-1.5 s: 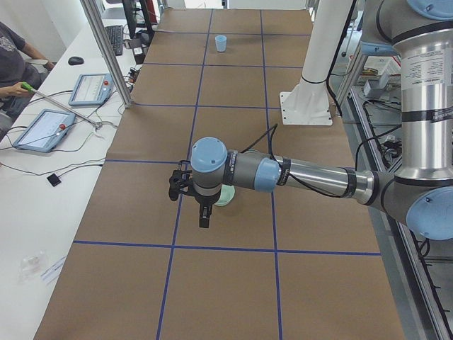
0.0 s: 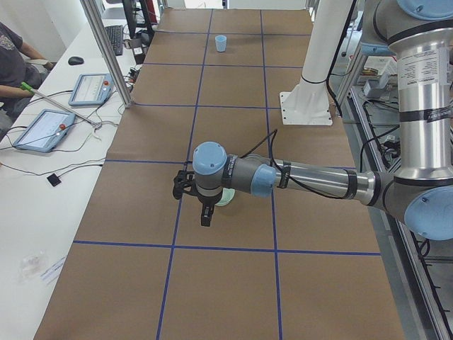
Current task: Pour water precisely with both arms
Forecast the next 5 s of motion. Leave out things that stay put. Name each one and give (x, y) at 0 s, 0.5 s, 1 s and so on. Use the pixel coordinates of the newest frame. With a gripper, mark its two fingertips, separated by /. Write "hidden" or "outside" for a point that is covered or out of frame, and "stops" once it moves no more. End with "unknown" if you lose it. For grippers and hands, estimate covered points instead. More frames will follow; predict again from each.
pale green bowl: (222, 194) (222, 194) (222, 194) (222, 194) (221, 193) (219, 185) (219, 171) (221, 136) (223, 103) stops
robot's left gripper: (208, 222)/(213, 199) (211, 217)/(217, 195) (211, 215)/(216, 194) (213, 214)/(217, 194) (215, 213)/(218, 195) (217, 206)/(218, 200) (211, 173)/(211, 172) (212, 133)/(212, 132) (224, 110)/(224, 109) (229, 106)/(229, 106) (228, 106)/(228, 106)

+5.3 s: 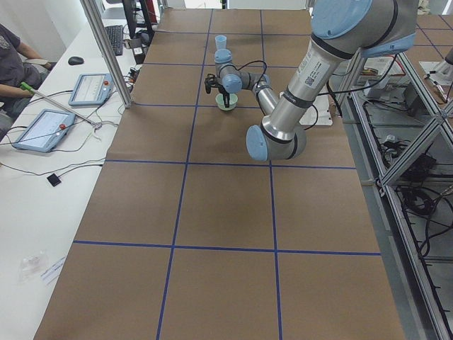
robot's left gripper: (228, 108)/(228, 108) (226, 109)/(225, 102) (220, 107)/(220, 93) (221, 117)/(219, 103) (217, 126)/(216, 111) (212, 141)/(213, 126) stops
robot's right gripper: (225, 8)/(223, 3) (224, 9)/(222, 3) (223, 12)/(219, 7) (231, 18)/(225, 14) (235, 19)/(229, 17) (235, 25)/(228, 22) (234, 32)/(227, 28) (232, 38)/(225, 34) (229, 41)/(222, 37) (227, 43)/(220, 38) (226, 45)/(219, 40)

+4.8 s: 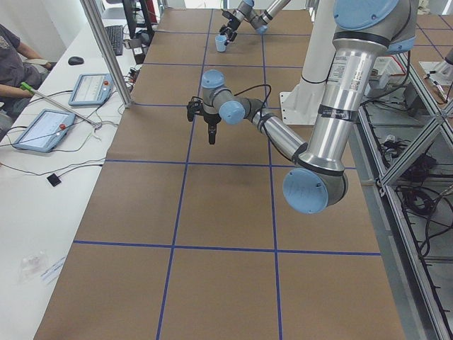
light blue cup: (221, 43) (217, 43) (214, 43) (213, 46) (217, 56) (221, 67) (225, 75) (226, 77) (226, 78) stops
robot's left gripper: (212, 144)/(213, 129) (212, 144)/(213, 129) (214, 145)/(215, 130) (214, 148)/(215, 133) (211, 153)/(213, 138) (210, 156)/(212, 141) stops
robot's right gripper: (226, 45)/(220, 40) (225, 46)/(220, 42) (221, 45)/(216, 41) (215, 48)/(210, 43) (220, 59)/(214, 54) (227, 73)/(220, 67) (232, 81)/(225, 75) stops

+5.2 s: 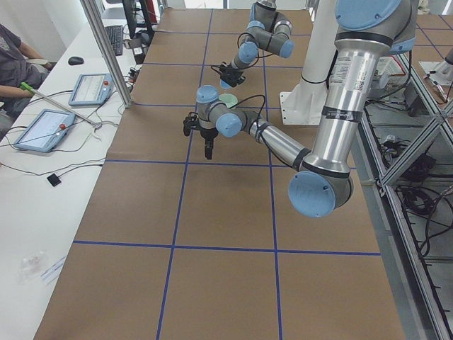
light blue cup: (226, 82) (226, 83) (226, 84) (228, 78) (228, 68) (222, 48) (221, 41) (221, 38) (222, 39) stops
robot's right gripper: (233, 82)/(224, 75) (234, 80)/(224, 74) (233, 85)/(224, 77) (234, 83)/(226, 75) (231, 68)/(225, 60) (226, 53)/(222, 47) (226, 46)/(221, 42) (224, 37)/(221, 33) (224, 36)/(220, 33) (227, 41)/(222, 38) (226, 42)/(222, 39)

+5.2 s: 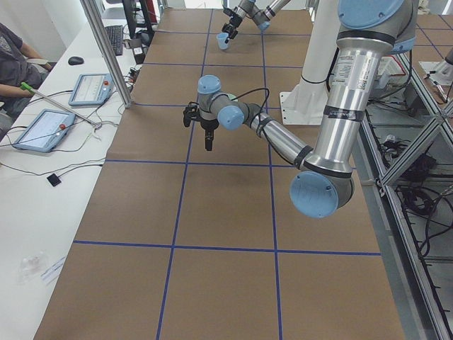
robot's left gripper: (209, 150)/(211, 135) (209, 150)/(211, 134) (210, 150)/(211, 135) (210, 150)/(211, 134) (210, 149)/(211, 134) (210, 144)/(211, 128) (218, 121)/(217, 107) (223, 111)/(221, 99) (227, 112)/(225, 101) (227, 113)/(226, 104) (227, 108)/(227, 108)
robot's right gripper: (226, 42)/(222, 39) (227, 43)/(223, 39) (228, 44)/(223, 40) (229, 43)/(223, 39) (236, 38)/(230, 34) (236, 34)/(231, 30) (226, 24)/(223, 21) (218, 20)/(215, 16) (219, 13)/(215, 8) (222, 6)/(218, 1) (223, 5)/outside

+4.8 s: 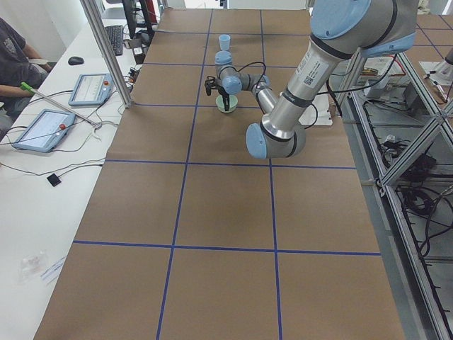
pale green bowl: (226, 103) (222, 100) (217, 121) (215, 147) (216, 173) (216, 188) (215, 196) (215, 198) stops
robot's left gripper: (227, 111)/(227, 108) (224, 106)/(224, 105) (219, 123)/(219, 123) (213, 162)/(214, 161) (216, 190)/(217, 189) (215, 201)/(215, 201) (214, 205)/(215, 199) (201, 207)/(205, 187) (187, 218)/(194, 195) (184, 225)/(190, 200) (183, 225)/(189, 200)

